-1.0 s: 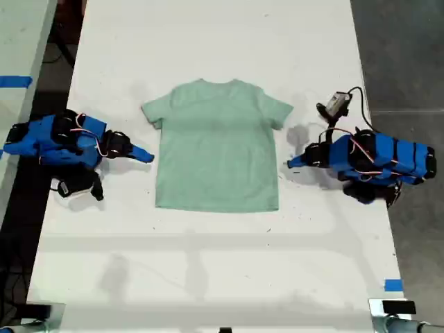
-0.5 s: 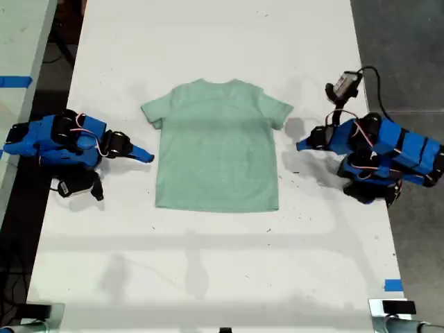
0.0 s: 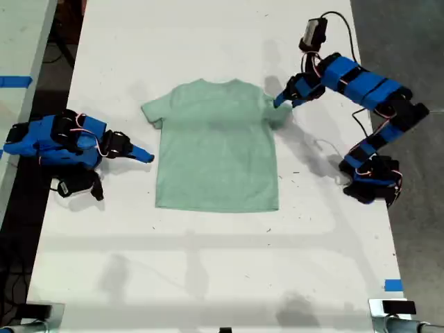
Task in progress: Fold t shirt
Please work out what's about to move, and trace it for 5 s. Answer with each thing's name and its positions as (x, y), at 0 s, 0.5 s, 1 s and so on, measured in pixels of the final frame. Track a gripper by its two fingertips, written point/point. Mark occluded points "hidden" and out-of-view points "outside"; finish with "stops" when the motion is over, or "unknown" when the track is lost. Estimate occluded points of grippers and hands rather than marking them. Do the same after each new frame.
robot's right gripper: (291, 101)/(304, 103) (295, 105)/(305, 107) (286, 95)/(288, 95) (237, 114)/(238, 114) (245, 107)/(248, 106) (289, 158)/(290, 158) (291, 162)/(292, 162) stops

